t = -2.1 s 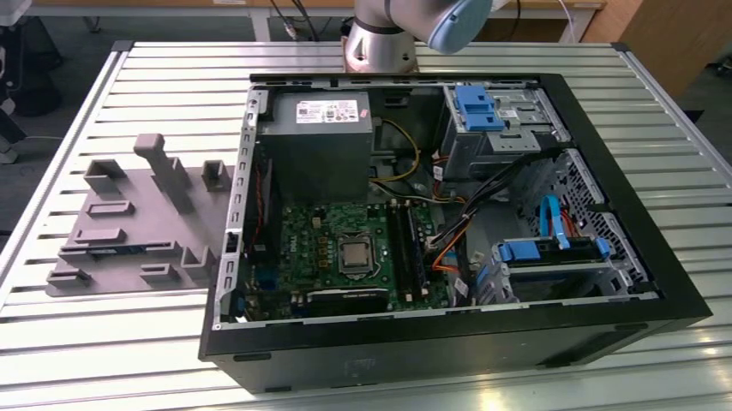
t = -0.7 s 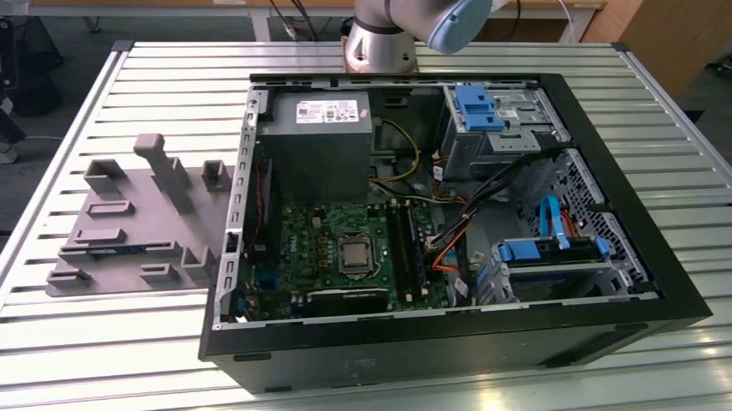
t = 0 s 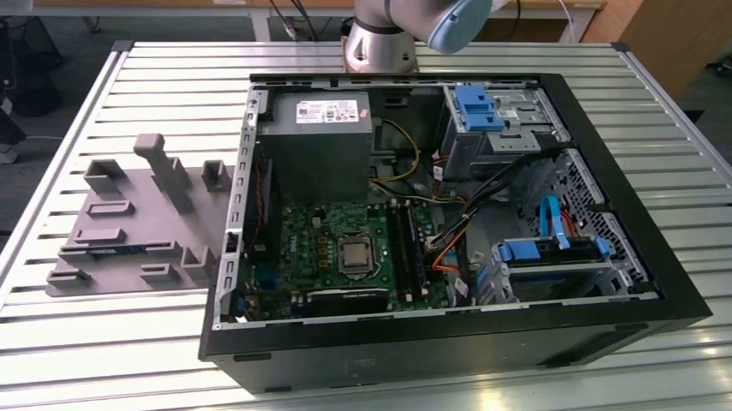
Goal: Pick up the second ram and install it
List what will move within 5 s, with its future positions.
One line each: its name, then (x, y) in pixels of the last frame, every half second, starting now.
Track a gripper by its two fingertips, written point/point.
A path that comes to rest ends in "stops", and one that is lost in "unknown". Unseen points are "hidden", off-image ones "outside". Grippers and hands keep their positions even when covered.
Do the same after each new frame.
gripper: (16, 157)/(16, 158) (16, 158)/(16, 159) (18, 156)/(14, 161) (26, 148)/(7, 173) (30, 152)/(10, 182) (35, 159)/(16, 189) (40, 166)/(22, 195) (44, 172)/(26, 202) (47, 177)/(30, 207) stops

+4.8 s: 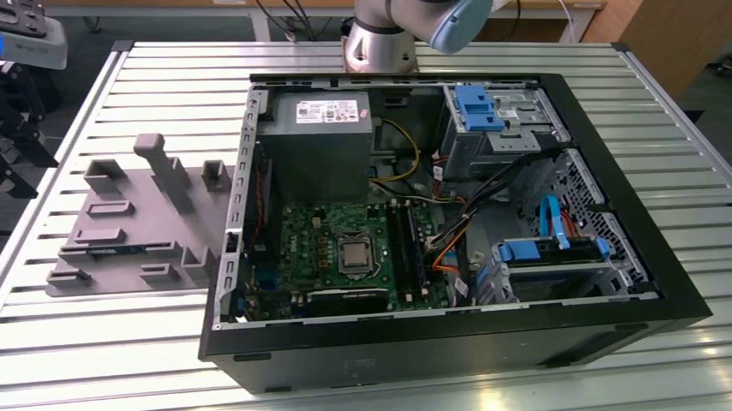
gripper: (49, 181)/(32, 211) (50, 182)/(33, 212) (53, 184)/(35, 214) (54, 186)/(37, 215) (57, 188)/(40, 218) (59, 191)/(43, 220) (60, 192)/(44, 221) (61, 192)/(45, 221) (63, 196)/(48, 225) (68, 200)/(53, 229) (72, 205)/(59, 233)

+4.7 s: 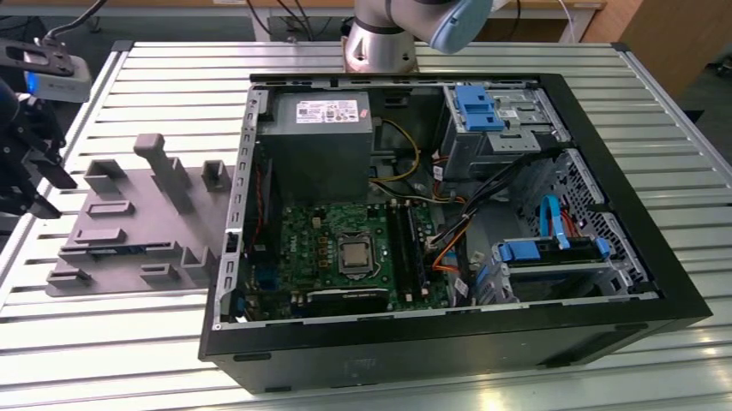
gripper: (70, 202)/(55, 231) (74, 206)/(60, 235) (75, 207)/(61, 235) (76, 209)/(63, 237) (80, 212)/(67, 240) (83, 214)/(70, 242) (85, 217)/(73, 245) (88, 220)/(76, 247) (90, 222)/(78, 249) (92, 224)/(80, 251) (95, 226)/(83, 253)

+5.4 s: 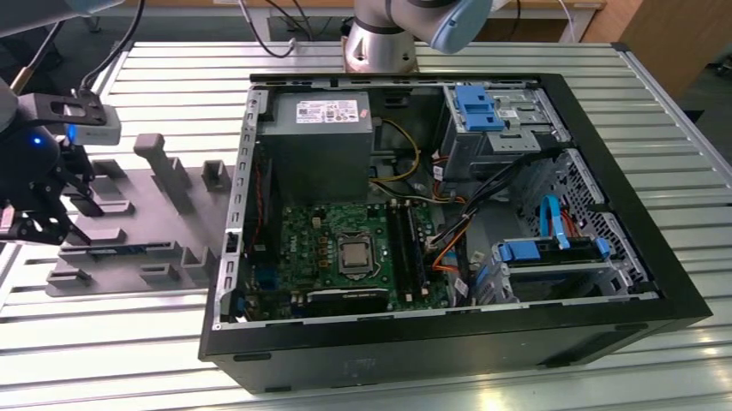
gripper: (97, 228)/(85, 255) (99, 230)/(88, 257) (102, 233)/(91, 259) (104, 235)/(93, 262) (104, 236)/(93, 262) (104, 236)/(93, 262) (104, 236)/(93, 263) (106, 239)/(95, 266) (109, 242)/(99, 268) (113, 244)/(103, 270) (114, 246)/(105, 271)

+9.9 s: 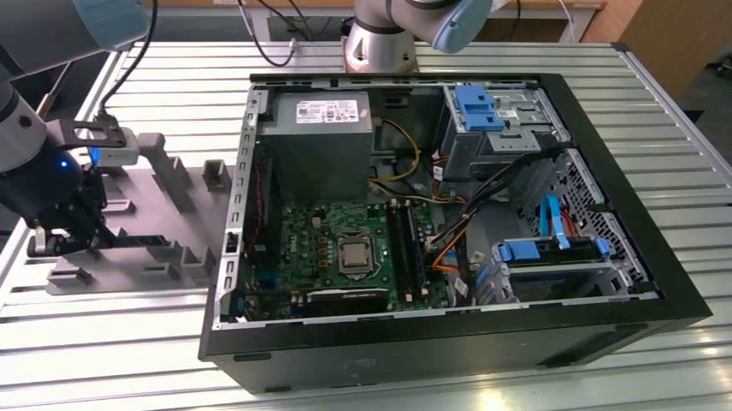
RAM stick: (111, 242) (111, 242) (110, 241) (106, 237) (102, 233) (99, 229) (96, 225) (93, 221) (91, 218) (87, 214) (83, 210)
gripper: (108, 253)/(108, 256) (108, 253)/(107, 256) (107, 252)/(106, 255) (104, 249)/(103, 252) (100, 245)/(98, 248) (95, 240)/(94, 243) (91, 237)/(90, 240) (88, 234)/(87, 237) (85, 231)/(84, 234) (81, 228)/(80, 231) (76, 224)/(75, 227)

